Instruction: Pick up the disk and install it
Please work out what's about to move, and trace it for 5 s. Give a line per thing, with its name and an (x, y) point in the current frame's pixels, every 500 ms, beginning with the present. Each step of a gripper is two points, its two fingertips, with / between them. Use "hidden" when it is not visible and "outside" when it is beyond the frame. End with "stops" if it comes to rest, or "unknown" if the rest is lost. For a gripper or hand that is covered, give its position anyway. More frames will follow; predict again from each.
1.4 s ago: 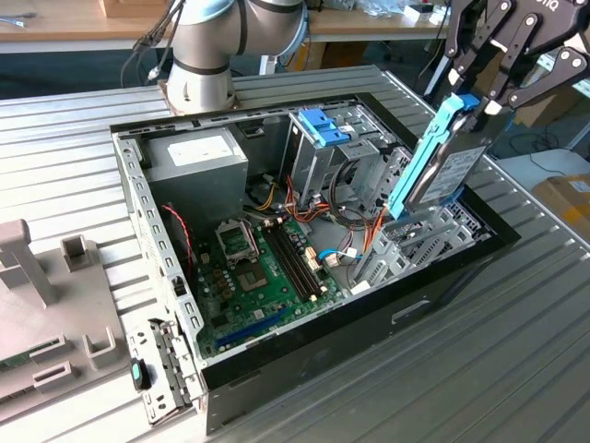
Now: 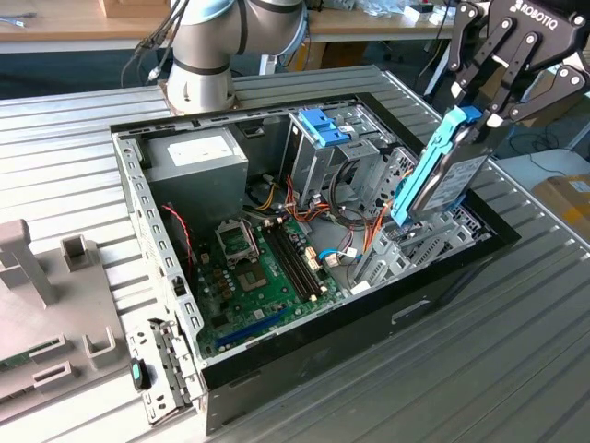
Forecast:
hard disk in blue caddy: (451, 164) (451, 166) (451, 169) (451, 171) (449, 173) (448, 175) (447, 176) (446, 178) (445, 179) (443, 180) (441, 183)
gripper: (455, 120)/(474, 136) (458, 125)/(477, 141) (455, 127)/(475, 143) (455, 128)/(474, 144) (454, 130)/(473, 146) (452, 132)/(471, 148) (452, 133)/(470, 149) (450, 135)/(468, 152) (450, 135)/(468, 151) (449, 137)/(466, 153) (447, 139)/(464, 156)

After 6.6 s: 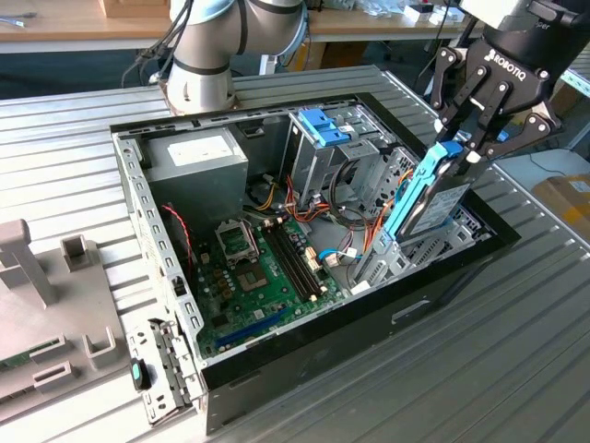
hard disk in blue caddy: (434, 193) (438, 186) (443, 179) (448, 171) (458, 156) (466, 146) (470, 142) (467, 152) (464, 160) (461, 165) (456, 175)
gripper: (438, 152)/(455, 168) (440, 149)/(457, 165) (450, 133)/(467, 149) (452, 129)/(470, 145) (464, 110)/(483, 126) (478, 87)/(499, 103) (482, 91)/(503, 108) (477, 105)/(497, 121) (473, 111)/(493, 127) (468, 119)/(487, 136) (462, 130)/(480, 147)

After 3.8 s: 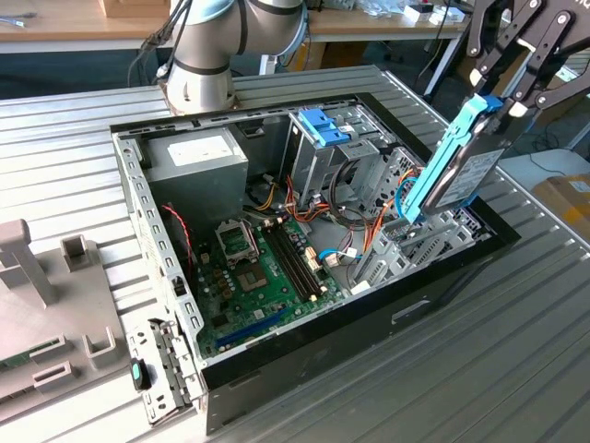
hard disk in blue caddy: (466, 159) (462, 162) (458, 171) (454, 178) (451, 179) (448, 180) (445, 181) (442, 183) (440, 187) (434, 195) (430, 202)
gripper: (473, 110)/(493, 127) (470, 115)/(490, 132) (464, 125)/(484, 142) (458, 136)/(476, 153) (456, 136)/(475, 152) (452, 139)/(470, 156) (449, 137)/(467, 154) (447, 141)/(464, 157) (443, 147)/(460, 163) (439, 154)/(455, 171) (432, 165)/(448, 181)

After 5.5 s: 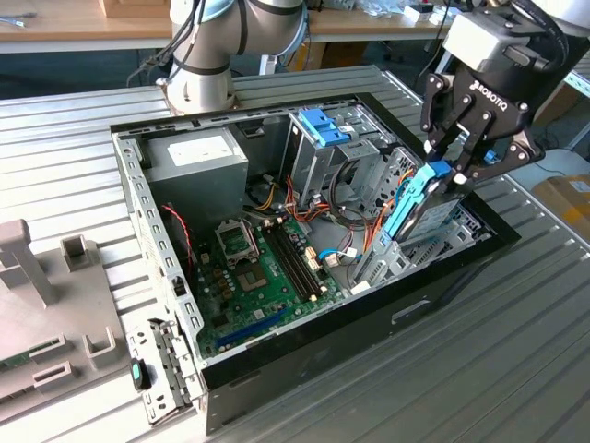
hard disk in blue caddy: (425, 209) (403, 246) stops

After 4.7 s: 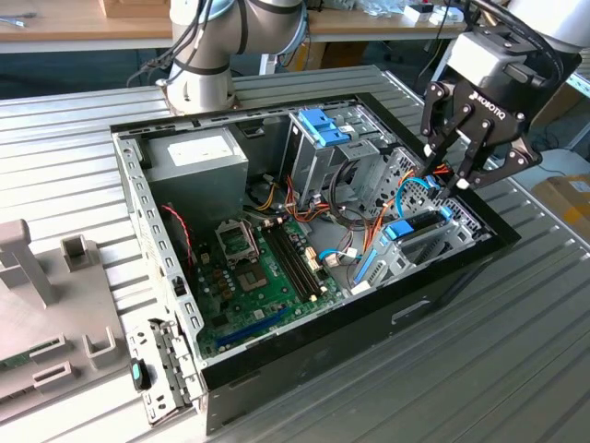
gripper: (428, 172)/(448, 192) (427, 169)/(447, 188) (429, 165)/(448, 184) (430, 163)/(449, 182) (430, 163)/(449, 182) (432, 162)/(452, 180) (438, 159)/(457, 177) (440, 158)/(459, 176) (444, 156)/(463, 174) (450, 154)/(469, 172) (449, 156)/(470, 173)

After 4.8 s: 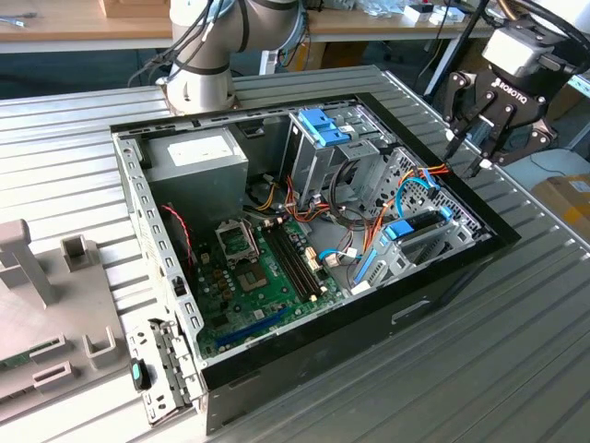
gripper: (450, 156)/(470, 172) (452, 157)/(473, 173) (454, 160)/(476, 175) (452, 168)/(474, 182) (451, 169)/(473, 183) (447, 167)/(470, 180) (444, 164)/(466, 177) (443, 164)/(465, 176) (443, 165)/(465, 177) (445, 167)/(462, 176) (450, 170)/(457, 174)

